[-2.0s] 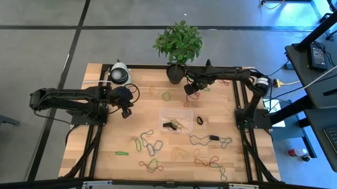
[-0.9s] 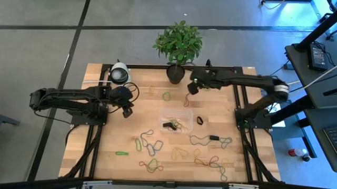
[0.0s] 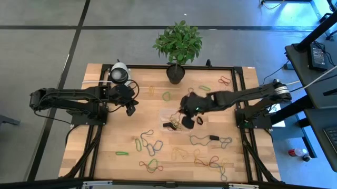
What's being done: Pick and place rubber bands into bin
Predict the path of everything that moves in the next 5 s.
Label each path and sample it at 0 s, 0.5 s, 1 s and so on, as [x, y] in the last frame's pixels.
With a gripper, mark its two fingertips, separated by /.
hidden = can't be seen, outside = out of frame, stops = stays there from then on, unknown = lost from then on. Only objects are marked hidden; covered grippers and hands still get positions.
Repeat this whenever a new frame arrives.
robot's left gripper: [139, 103]/[139, 103] [139, 103]/[139, 103] [138, 102]/[139, 102] [139, 104]/[139, 104] [140, 117]/[140, 117] [140, 129]/[142, 134] [142, 133]/[142, 135] [142, 138]/[142, 138] [156, 126]/[156, 126] [173, 113]/[173, 113] [167, 114]/[167, 115]
robot's right gripper: [179, 113]/[179, 113] [174, 120]/[174, 120] [172, 121]/[174, 117] [195, 115]/[195, 115] [210, 122]/[210, 121] [213, 124]/[213, 124] [214, 126]/[214, 126] stops

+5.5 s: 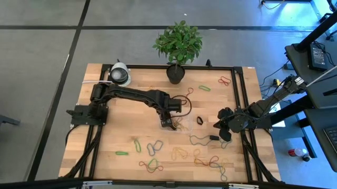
yellow rubber band: [199, 157] [199, 157] [199, 157] [199, 157] hidden hidden hidden hidden hidden hidden [180, 122]
robot's left gripper: [165, 111]/[166, 115] [157, 113]/[157, 114] [141, 121]/[141, 121] [132, 119]/[132, 119] [131, 122]/[131, 122] [131, 122]/[131, 122] [131, 122]/[131, 122] stops
robot's right gripper: [214, 127]/[214, 127] [213, 128]/[213, 127] [203, 131]/[203, 131] [198, 148]/[199, 147] [198, 152]/[202, 151] [203, 153]/[203, 153] [192, 136]/[192, 136] [186, 111]/[186, 111] [188, 116]/[189, 116] [186, 117]/[189, 115] [194, 131]/[194, 131]

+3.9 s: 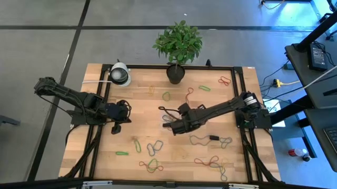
robot's left gripper: [131, 122]/[131, 122] [132, 121]/[132, 121] [133, 121]/[133, 121] [136, 122]/[136, 122] [136, 130]/[137, 132] [132, 140]/[136, 143] [136, 144]/[138, 145] [142, 138]/[142, 138] [164, 110]/[164, 110] [170, 116]/[170, 117] [167, 109]/[168, 112]
robot's right gripper: [189, 116]/[189, 116] [185, 117]/[189, 114] [193, 126]/[193, 126] [203, 137]/[203, 137] [215, 129]/[215, 129] [219, 129]/[219, 129] [219, 129]/[219, 129] [219, 129]/[219, 129] [216, 125]/[217, 124] stops

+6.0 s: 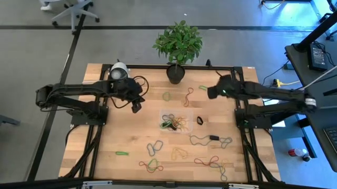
robot's left gripper: [145, 101]/[145, 101] [145, 101]/[145, 101] [145, 101]/[145, 101] [145, 101]/[145, 101] [144, 99]/[144, 99] [144, 99]/[144, 99] [145, 100]/[145, 100] [145, 101]/[145, 101] [146, 108]/[146, 108] [145, 115]/[145, 115] [145, 117]/[145, 117]
robot's right gripper: [212, 87]/[218, 86] [221, 82]/[227, 82] [222, 86]/[226, 88] [221, 86]/[221, 87] [224, 80]/[226, 81] [224, 84]/[229, 87] [220, 91]/[220, 91] [214, 90]/[214, 90] [202, 98]/[202, 98] [188, 111]/[188, 111] [181, 120]/[182, 120]

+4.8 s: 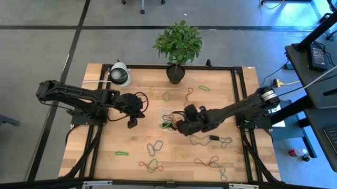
small blue rubber band: [158, 145] [158, 145] [158, 145] [158, 145] hidden hidden hidden hidden hidden [178, 124] [178, 124]
robot's left gripper: [145, 117]/[145, 117] [145, 116]/[145, 117] [148, 122]/[148, 123] [152, 135]/[152, 136] [154, 142]/[156, 146] [155, 144]/[155, 145] [164, 139]/[164, 139] [183, 115]/[183, 115] [179, 116]/[179, 119] [167, 107]/[167, 111] [141, 108]/[141, 108]
robot's right gripper: [184, 116]/[184, 116] [180, 120]/[183, 118] [200, 122]/[201, 120] [214, 136]/[215, 135] [213, 153]/[213, 152] [212, 156]/[212, 155] [212, 155]/[212, 154] [211, 154]/[211, 153] [210, 153]/[210, 153] [195, 134]/[196, 133] [186, 115]/[187, 114]

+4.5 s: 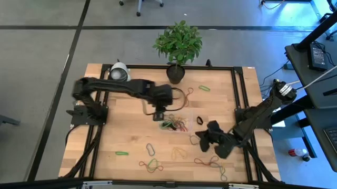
black band: [200, 121] [200, 121] [200, 121] hidden hidden hidden hidden [183, 118] stops
robot's left gripper: [167, 107]/[167, 111] [141, 108]/[141, 108] [132, 112]/[132, 112] [132, 111]/[132, 111] [133, 111]/[133, 111] [134, 109]/[134, 109] [135, 109]/[135, 109] [137, 113]/[137, 113] [138, 127]/[138, 128] [127, 141]/[128, 145] [125, 153]/[126, 158]
robot's right gripper: [195, 134]/[196, 133] [186, 115]/[187, 114] [203, 113]/[207, 111] [202, 122]/[204, 121] [206, 122]/[206, 122] [186, 114]/[186, 114] [182, 120]/[183, 119] [197, 119]/[199, 117] [212, 129]/[212, 129] [214, 132]/[214, 132] [217, 137]/[217, 137]

